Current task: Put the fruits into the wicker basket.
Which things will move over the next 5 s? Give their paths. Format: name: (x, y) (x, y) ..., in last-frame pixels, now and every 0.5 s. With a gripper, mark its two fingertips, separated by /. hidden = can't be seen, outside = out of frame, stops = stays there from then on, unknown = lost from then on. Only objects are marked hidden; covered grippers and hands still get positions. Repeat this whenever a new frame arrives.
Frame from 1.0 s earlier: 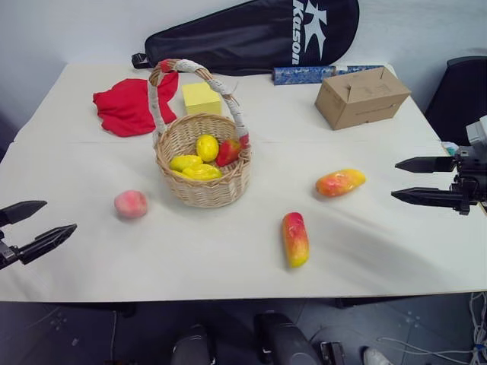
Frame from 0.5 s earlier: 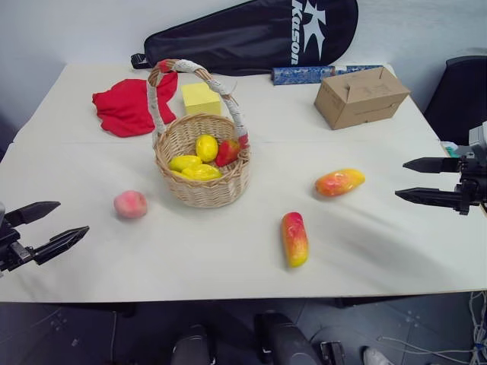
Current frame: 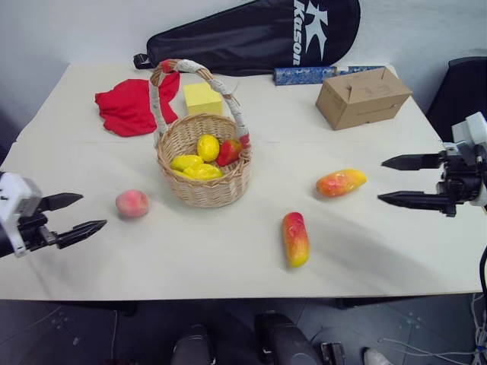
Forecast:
pink peach: (131, 204) (136, 197) (142, 184) (163, 157) (207, 149) (237, 161) (234, 161) (232, 162) hidden hidden (228, 156)
red and yellow mango: (295, 240) (295, 240) (297, 240) (301, 240) (300, 240) (301, 240) (291, 243) (288, 236) (207, 145) (190, 154) (190, 152)
wicker basket: (202, 152) (202, 152) (206, 152) (213, 151) (211, 151) (212, 151) (209, 151) (207, 151) (201, 149) stops
left gripper: (84, 196)/(107, 221) (127, 183)/(142, 209) (143, 172)/(159, 194) (162, 145)/(181, 170) (193, 142)/(203, 167) (179, 160)/(179, 205) (204, 169)/(200, 216) (186, 162)/(186, 205) (129, 141)/(141, 178) (151, 144)/(161, 182) (191, 143)/(196, 184)
right gripper: (381, 163)/(377, 197) (334, 171)/(339, 218) (326, 163)/(327, 209) (322, 156)/(319, 199) (325, 167)/(314, 202) (336, 202)/(314, 222) (306, 231)/(284, 246) (294, 230)/(282, 243) (218, 137)/(204, 157) (237, 139)/(220, 162) (341, 151)/(321, 182)

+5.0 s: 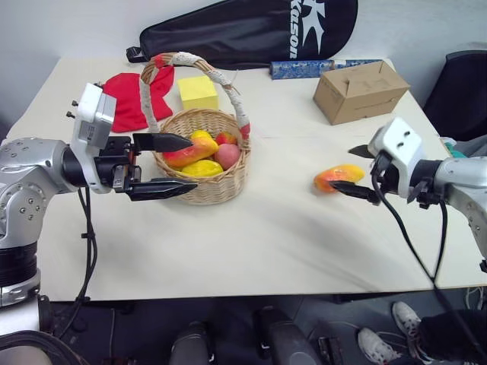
pink peach: (228, 156) (225, 156) (222, 157) hidden hidden (217, 156) (217, 156) (226, 161) (337, 157) hidden hidden
red and yellow mango: (190, 152) (188, 152) (186, 153) (184, 153) (181, 153) (178, 154) (178, 153) (193, 135) (303, 132) (333, 145) (333, 148)
orange and yellow mango: (339, 178) (335, 177) (332, 182) (231, 168) (202, 165) (197, 165) (196, 164) (194, 154) (314, 153) (346, 166) (348, 169)
wicker basket: (201, 148) (199, 148) (197, 150) (195, 150) (191, 148) (188, 149) (187, 149) (200, 143) (316, 140) (347, 157) (348, 160)
left gripper: (193, 143)/(198, 184) (205, 137)/(209, 179) (209, 137)/(211, 183) (148, 131)/(158, 171) (146, 131)/(159, 172) (160, 135)/(173, 175) (170, 131)/(182, 173) (173, 117)/(187, 161) (192, 116)/(202, 156) (199, 118)/(207, 156) (202, 122)/(208, 159)
right gripper: (348, 151)/(328, 183) (328, 160)/(326, 193) (323, 170)/(320, 195) (230, 147)/(219, 183) (198, 135)/(181, 168) (234, 129)/(211, 151) (233, 112)/(210, 126) (241, 120)/(228, 127) (369, 116)/(357, 123) (433, 159)/(422, 162) (467, 185)/(455, 185)

